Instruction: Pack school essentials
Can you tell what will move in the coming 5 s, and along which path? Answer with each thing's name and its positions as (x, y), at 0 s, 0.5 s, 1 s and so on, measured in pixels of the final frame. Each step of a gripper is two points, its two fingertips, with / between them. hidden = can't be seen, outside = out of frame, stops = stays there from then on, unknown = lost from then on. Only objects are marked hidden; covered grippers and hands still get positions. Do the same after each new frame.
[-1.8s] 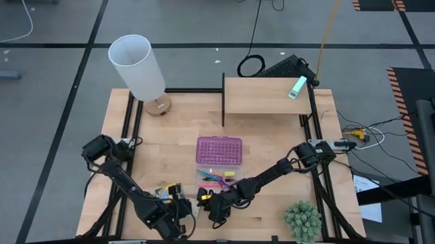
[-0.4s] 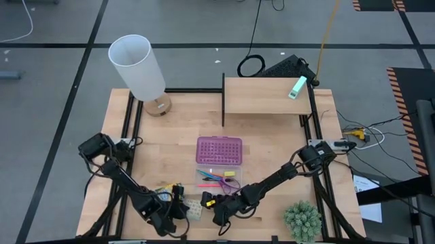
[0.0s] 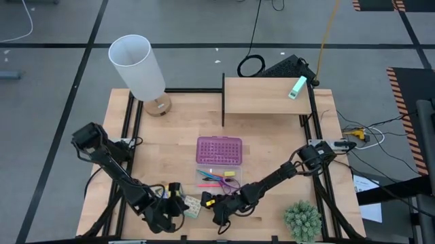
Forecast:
robot's left gripper: (189, 208)/(189, 208) (190, 206)/(190, 206) (190, 206)/(190, 206) (190, 206)/(190, 206) (190, 206)/(190, 206) (190, 206)/(189, 207) (190, 206)/(190, 206) (190, 205)/(190, 206) (196, 206)/(196, 206) (187, 197)/(188, 197) (192, 198)/(192, 198)
robot's right gripper: (207, 204)/(201, 202) (207, 204)/(201, 202) (205, 204)/(199, 202) (204, 204)/(198, 203) (204, 204)/(198, 203) (202, 205)/(196, 202) (203, 210)/(197, 207) (205, 209)/(199, 206) (207, 208)/(201, 205) (206, 215)/(201, 210) (207, 215)/(202, 210)

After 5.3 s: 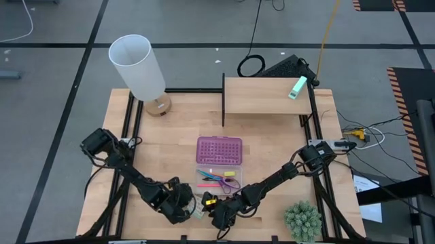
robot's left gripper: (190, 200)/(190, 201) (184, 207)/(184, 207) (190, 213)/(190, 214) (189, 216)/(189, 216) (196, 208)/(196, 208) (196, 210)/(196, 211) (198, 209)/(198, 210) (195, 208)/(195, 209) stops

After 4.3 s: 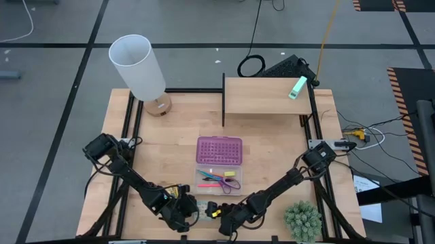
robot's left gripper: (194, 209)/(194, 209) (194, 209)/(194, 210) (194, 210)/(194, 210) (194, 210)/(194, 210) (196, 218)/(196, 221) (201, 214)/(199, 229) (197, 210)/(195, 223) (197, 212)/(196, 218) stops

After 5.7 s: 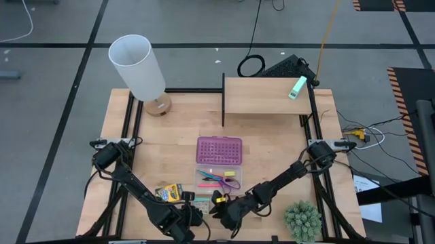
robot's right gripper: (212, 218)/(209, 214) (209, 220)/(206, 215) (209, 218)/(207, 213) (207, 208)/(206, 203) (208, 208)/(207, 203) (208, 208)/(207, 203) (208, 208)/(207, 203) (210, 216)/(207, 210) (210, 217)/(206, 207) (208, 213)/(205, 205) (208, 213)/(205, 206)

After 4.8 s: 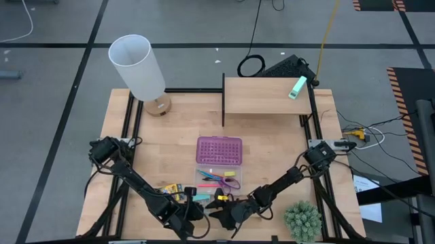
small teal notepad with patterned cover: (200, 204) (201, 204) (202, 203) (203, 203) (205, 205) (207, 201) (212, 179) (221, 168) (229, 168) (230, 168) (231, 170)
robot's left gripper: (202, 210)/(202, 210) (202, 211)/(202, 211) (203, 210)/(203, 210) (204, 211)/(204, 211) (203, 207)/(203, 217) (193, 198)/(195, 211) stops
robot's right gripper: (208, 215)/(205, 208) (208, 212)/(205, 205) (207, 210)/(206, 207) (207, 207)/(206, 206) (207, 208)/(207, 207) (210, 205)/(209, 205) (219, 179)/(219, 178) (226, 171)/(226, 170) (233, 170)/(233, 170) (234, 170)/(234, 169) (233, 175)/(233, 173)

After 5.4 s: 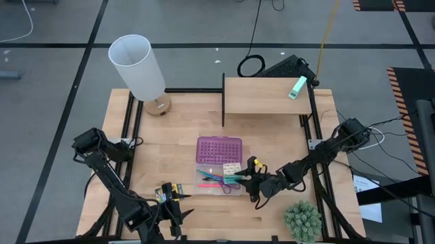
robot's left gripper: (191, 196)/(194, 209) (191, 195)/(193, 208) (191, 196)/(194, 209) (192, 196)/(195, 209) (192, 197)/(195, 210) (181, 203)/(184, 215) (167, 197)/(171, 209) (164, 187)/(170, 205) (162, 192)/(167, 211) stops
robot's right gripper: (234, 180)/(234, 174) (237, 184)/(236, 175) (235, 181)/(235, 178) (232, 184)/(232, 183) (232, 185)/(232, 184) (240, 195)/(240, 195) (242, 197)/(242, 197) stops

